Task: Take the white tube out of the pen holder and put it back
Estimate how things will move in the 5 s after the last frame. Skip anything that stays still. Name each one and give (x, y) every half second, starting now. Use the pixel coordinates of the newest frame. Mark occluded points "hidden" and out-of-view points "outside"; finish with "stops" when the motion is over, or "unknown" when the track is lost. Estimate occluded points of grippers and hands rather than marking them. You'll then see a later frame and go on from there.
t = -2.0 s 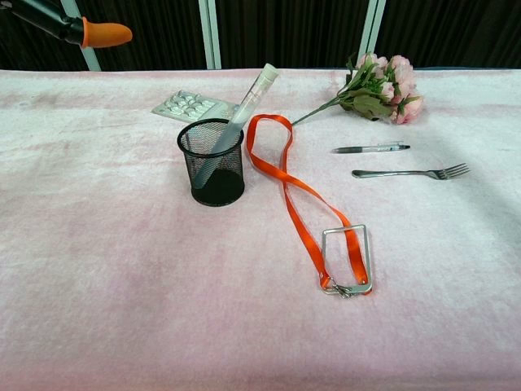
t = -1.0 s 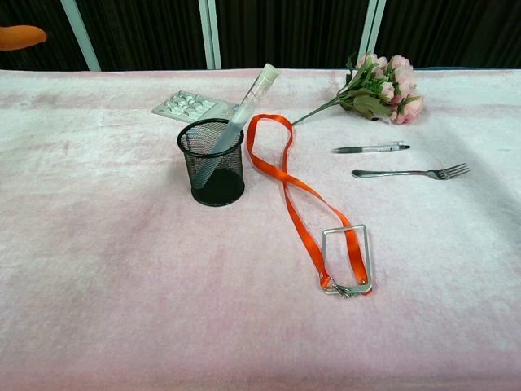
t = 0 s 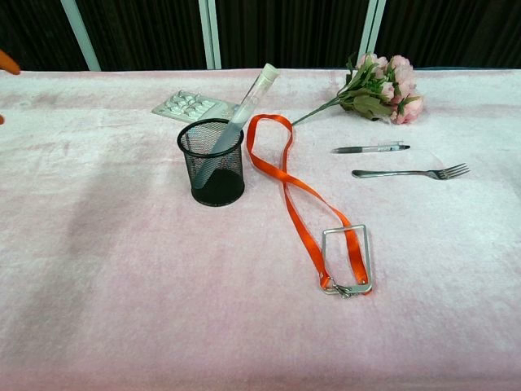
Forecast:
translucent test tube with white cap: (234, 126) (234, 126) (234, 126) (234, 126) (239, 127) (242, 129) (239, 128) (230, 119) (208, 74) (197, 23) (173, 15)
robot's left hand: (8, 112) (130, 99) (189, 123) (212, 139) (226, 146) (227, 152) (221, 154) (218, 146) (202, 111) (187, 44) (158, 50)

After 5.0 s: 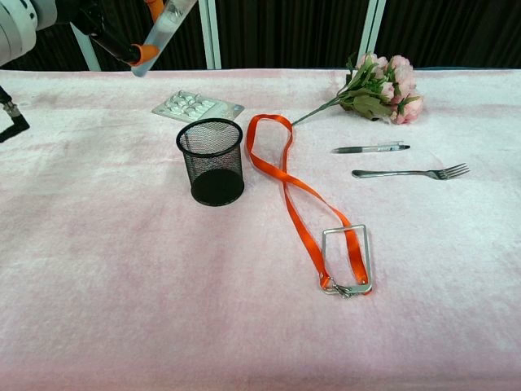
translucent test tube with white cap: (173, 15) (200, 29) (219, 10) hidden (157, 0) hidden hidden hidden (69, 0) (167, 0) (238, 0)
robot's left hand: (158, 50) (194, 53) (202, 15) outside outside outside outside outside outside outside outside

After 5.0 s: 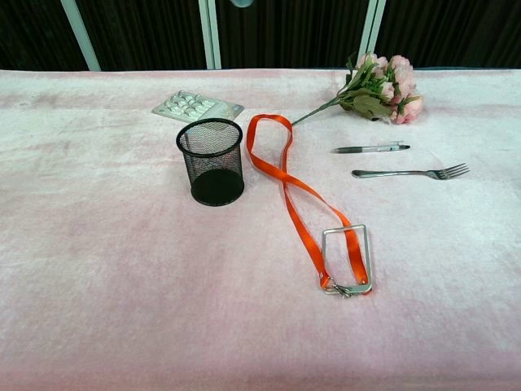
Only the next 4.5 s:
translucent test tube with white cap: (238, 0) (37, 0) (182, 0) (155, 1) (163, 14) (207, 65) (219, 109) (221, 129) (231, 131) (235, 132)
robot's left hand: outside outside outside outside (160, 36) (206, 94) (214, 137) (215, 153) (218, 155) (211, 132)

